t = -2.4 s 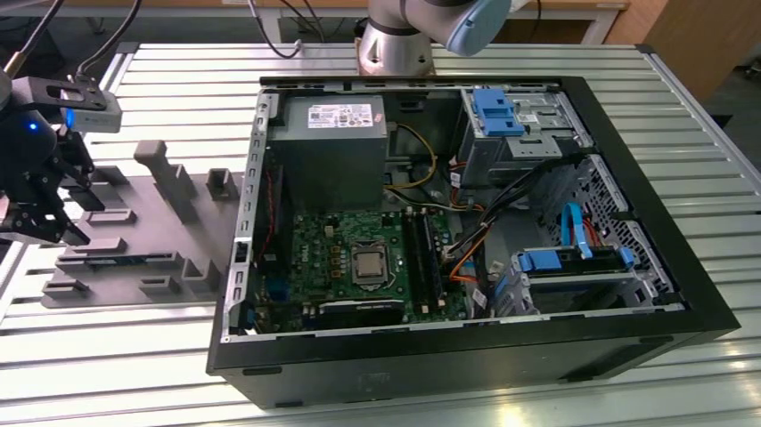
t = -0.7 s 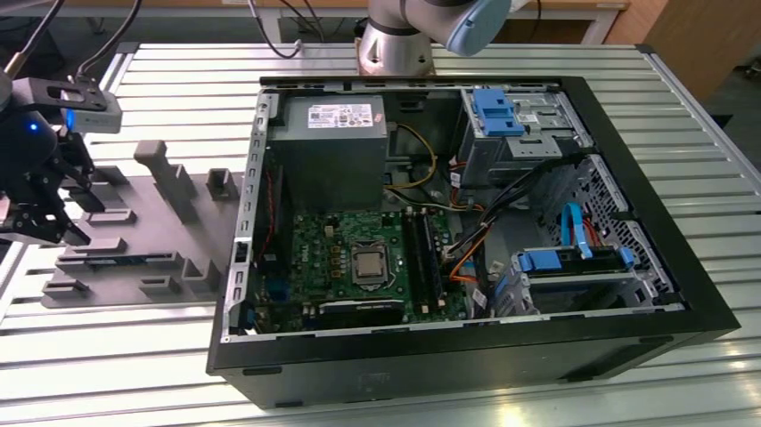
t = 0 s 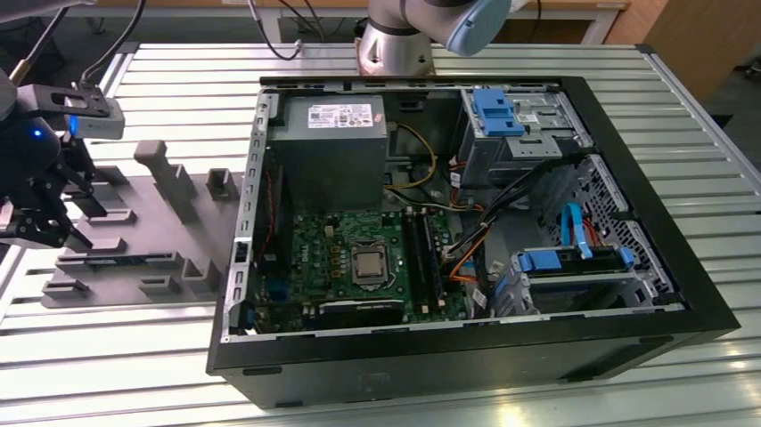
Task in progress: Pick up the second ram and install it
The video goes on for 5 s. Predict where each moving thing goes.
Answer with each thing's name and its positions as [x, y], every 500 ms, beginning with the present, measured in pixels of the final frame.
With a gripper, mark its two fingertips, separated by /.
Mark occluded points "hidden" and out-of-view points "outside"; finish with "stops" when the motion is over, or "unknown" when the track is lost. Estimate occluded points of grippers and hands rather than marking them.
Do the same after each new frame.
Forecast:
gripper: [101, 232]/[88, 263] [102, 232]/[89, 263] [102, 232]/[89, 263] [103, 234]/[90, 266] [106, 239]/[94, 271] [109, 243]/[97, 274] [109, 243]/[97, 274] [110, 244]/[98, 275] stops

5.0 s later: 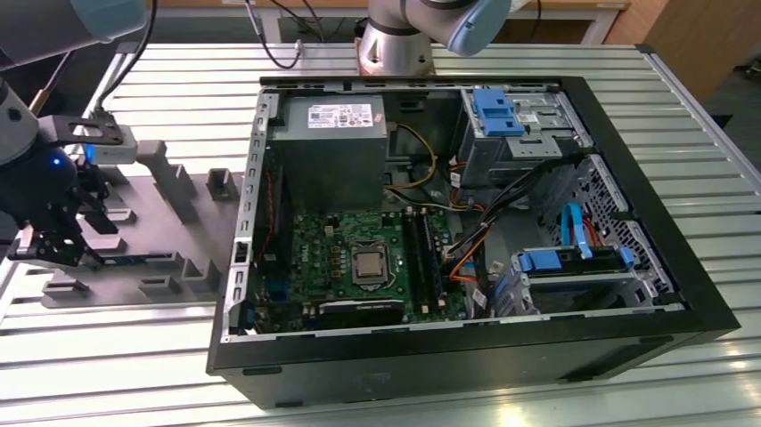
gripper: [113, 248]/[102, 279] [115, 252]/[104, 283] [116, 255]/[106, 283] [117, 258]/[108, 282] [118, 263]/[111, 282] [120, 264]/[113, 283] [120, 265]/[114, 283] [120, 269]/[116, 281] stops

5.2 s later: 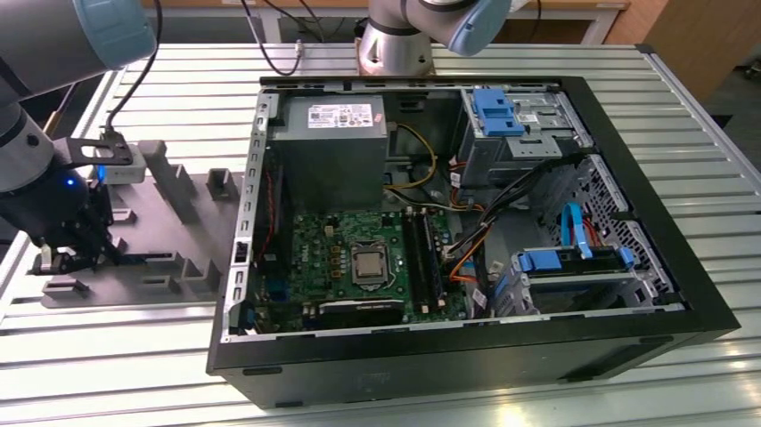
RAM stick: [118, 261] [116, 259] [115, 258] [114, 257] [113, 256] [111, 255] [109, 253] [107, 252] stops
gripper: [118, 273]/[117, 276] [117, 272]/[116, 275] [115, 271]/[114, 273] [114, 270]/[113, 273] [113, 269]/[112, 272] [112, 268]/[111, 271] [111, 267]/[110, 270] [109, 266]/[108, 269] stops

